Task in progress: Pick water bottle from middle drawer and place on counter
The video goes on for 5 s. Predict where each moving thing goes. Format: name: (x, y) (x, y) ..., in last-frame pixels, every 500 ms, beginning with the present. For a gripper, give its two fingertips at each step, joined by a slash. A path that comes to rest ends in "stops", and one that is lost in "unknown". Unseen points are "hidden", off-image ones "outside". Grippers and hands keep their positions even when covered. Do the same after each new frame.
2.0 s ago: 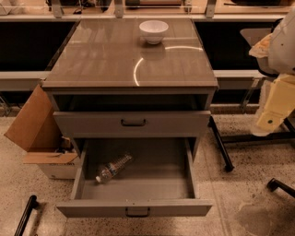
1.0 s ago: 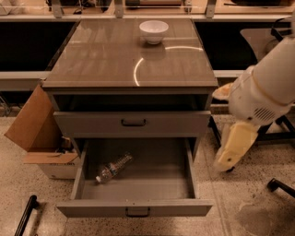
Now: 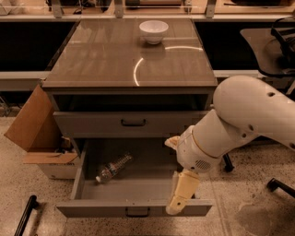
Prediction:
robot gripper: (171, 212)/(165, 143) (156, 206)/(152, 146) (142, 201)/(140, 149) (130, 196)/(128, 150) (127, 194)/(124, 150) (126, 193)/(122, 149) (126, 191)/(118, 149) (124, 191)/(116, 151) (123, 190)/(115, 152) (122, 189)/(115, 153) (120, 187)/(116, 156)

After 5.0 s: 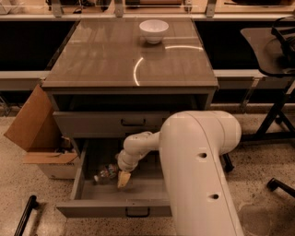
clear plastic water bottle: (114, 169) (112, 173) (116, 172) (122, 168) (136, 159) (143, 155) (149, 150) (166, 133) (180, 114) (178, 93) (171, 65)
robot gripper: (120, 187)/(116, 156) (118, 183)/(116, 162) (123, 180)/(121, 163) (130, 177)/(128, 160) (143, 170)/(142, 151) (149, 166)/(148, 147) (155, 161)/(155, 142) (173, 144)/(171, 123) (187, 125)/(185, 102) (186, 105)/(184, 82) (181, 77)/(180, 53)

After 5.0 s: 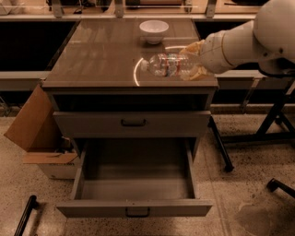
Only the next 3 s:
clear plastic water bottle: (171, 65) (162, 46) (155, 42) (150, 41) (146, 44) (147, 47) (149, 47)
robot gripper: (181, 77)/(180, 53) (171, 59)/(170, 35) (162, 55)/(163, 32) (156, 54)/(159, 32) (152, 57)/(155, 36) (153, 62)/(156, 34) (156, 72)/(159, 24)

